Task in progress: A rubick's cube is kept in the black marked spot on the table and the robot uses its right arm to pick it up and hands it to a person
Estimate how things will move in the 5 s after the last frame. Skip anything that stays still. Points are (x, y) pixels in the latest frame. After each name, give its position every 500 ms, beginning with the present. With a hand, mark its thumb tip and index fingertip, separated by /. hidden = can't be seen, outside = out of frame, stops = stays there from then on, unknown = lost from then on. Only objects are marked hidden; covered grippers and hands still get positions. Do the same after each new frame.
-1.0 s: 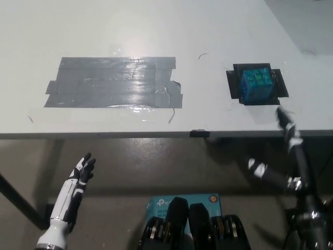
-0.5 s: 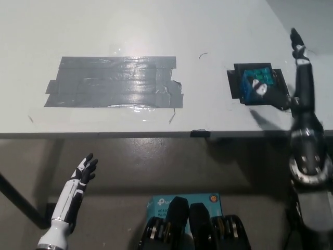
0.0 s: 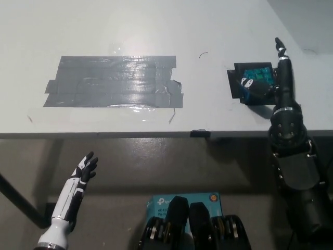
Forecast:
blue-green Rubik's cube: (257, 85) (257, 85) (257, 85) (254, 83) (247, 79) (248, 78) (253, 77) (267, 42) (291, 9) (269, 4) (225, 19)
left robot hand: (87, 168)/(92, 152) (87, 165)/(92, 148) (87, 164)/(93, 147) (88, 161)/(93, 145) (88, 160)/(93, 143) (89, 157)/(94, 140) (89, 156)/(94, 139) (89, 157)/(95, 140) (89, 153)/(95, 137) stops
right robot hand: (239, 79)/(277, 38) (237, 97)/(272, 61) (239, 92)/(274, 58) (235, 86)/(270, 56) (232, 83)/(253, 59) (234, 86)/(254, 57) (238, 83)/(261, 57) (250, 47)/(278, 19) (275, 9)/(308, 2) (252, 5)/(284, 0) (208, 23)/(236, 11)
human hand: outside outside outside outside outside outside outside outside (175, 57)/(189, 98) (175, 66)/(190, 107) (175, 63)/(193, 104)

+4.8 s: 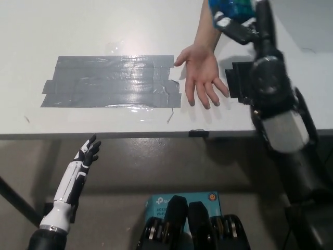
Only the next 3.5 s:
blue-green Rubik's cube: (232, 6) (215, 38) (201, 63) (196, 58) hidden hidden hidden hidden
left robot hand: (90, 152)/(95, 135) (91, 152)/(96, 134) (92, 151)/(98, 133) (94, 148)/(98, 130) (97, 151)/(99, 132) (101, 154)/(99, 136) (104, 163)/(99, 144) (105, 170)/(98, 152)
right robot hand: (214, 10)/(245, 0) (199, 43)/(223, 27) (188, 70)/(205, 48) (185, 76)/(206, 45) (187, 61)/(210, 21) (221, 105)/(250, 59) (240, 141)/(276, 90) (251, 166)/(292, 109)
human hand: (175, 65)/(192, 105) (176, 61)/(193, 103) (178, 58)/(193, 100) (175, 49)/(185, 86) outside outside outside outside

